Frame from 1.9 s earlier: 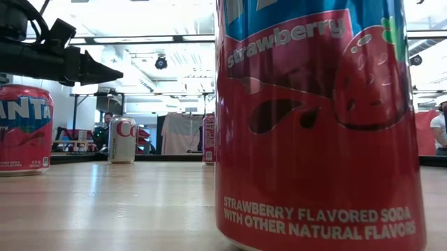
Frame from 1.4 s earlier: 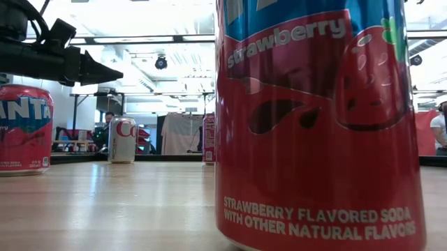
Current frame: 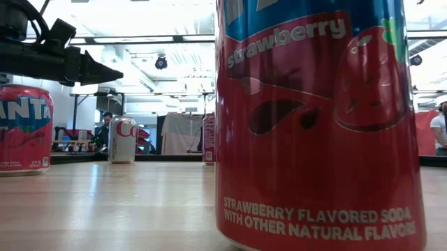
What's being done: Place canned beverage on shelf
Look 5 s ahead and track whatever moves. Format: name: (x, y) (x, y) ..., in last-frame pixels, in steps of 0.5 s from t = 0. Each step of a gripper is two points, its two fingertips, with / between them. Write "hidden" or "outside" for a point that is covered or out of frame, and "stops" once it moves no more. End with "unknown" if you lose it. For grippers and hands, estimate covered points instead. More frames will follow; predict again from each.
robot's right gripper: (311, 86)/(333, 84) (306, 93)/(327, 92) (304, 99)/(325, 98) (301, 102)/(326, 101) (302, 97)/(331, 96) (301, 93)/(331, 94) (302, 93)/(330, 94) (306, 93)/(326, 93) (309, 93)/(331, 92) (314, 95)/(335, 94) (317, 95)/(338, 95)

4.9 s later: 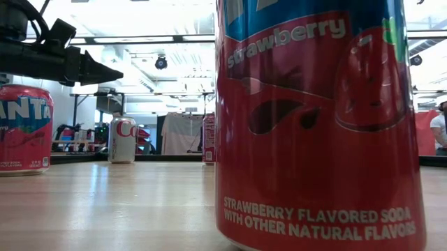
robot's right gripper: (316, 95)/(337, 94) (317, 95)/(338, 95) (314, 95)/(335, 95) (315, 95)/(336, 95) (315, 97)/(338, 96) (314, 98)/(337, 98) (310, 105)/(338, 104) (314, 98)/(346, 97) (379, 92)/(420, 89) outside outside

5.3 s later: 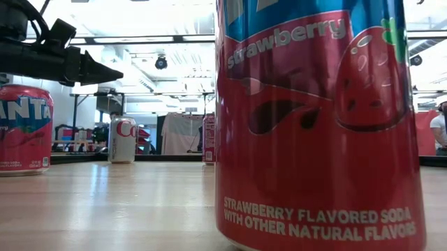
robot's right gripper: outside outside outside outside outside (403, 90)/(428, 89) (367, 101)/(390, 100) (353, 111)/(375, 112) (351, 115)/(371, 115) (351, 117)/(373, 117) (342, 116)/(377, 117)

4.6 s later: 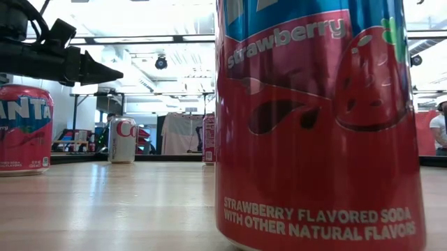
robot's right gripper: (350, 117)/(373, 117) (342, 115)/(378, 115) (346, 114)/(388, 119) (344, 135)/(389, 136) (343, 139)/(379, 140) (364, 143)/(367, 143) (368, 145)/(375, 145) (351, 141)/(389, 139) (336, 143)/(379, 143) (327, 146)/(367, 144) (331, 147)/(354, 146)

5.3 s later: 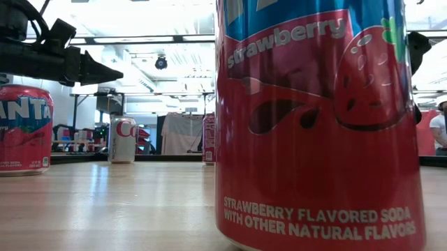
robot's right gripper: (332, 148)/(352, 147) (329, 119)/(349, 117) (341, 84)/(361, 85) (347, 72)/(364, 72) (357, 80)/(374, 77) (362, 82)/(380, 79) (362, 84)/(380, 82) (358, 90)/(380, 87) (358, 90)/(380, 87) (357, 89)/(380, 86) (356, 96)/(386, 91)

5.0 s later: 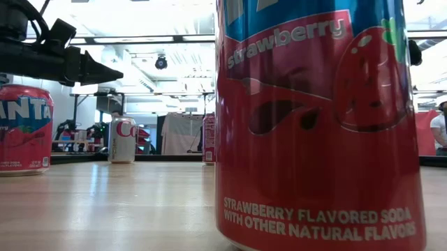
robot's right gripper: (356, 96)/(386, 91) (357, 101)/(389, 96) (363, 102)/(396, 95) (366, 102)/(399, 94) (368, 100)/(402, 92) (372, 105)/(406, 97) (338, 103)/(371, 105) (325, 119)/(357, 119) (318, 103)/(354, 113) (322, 77)/(367, 102) outside/(397, 17)

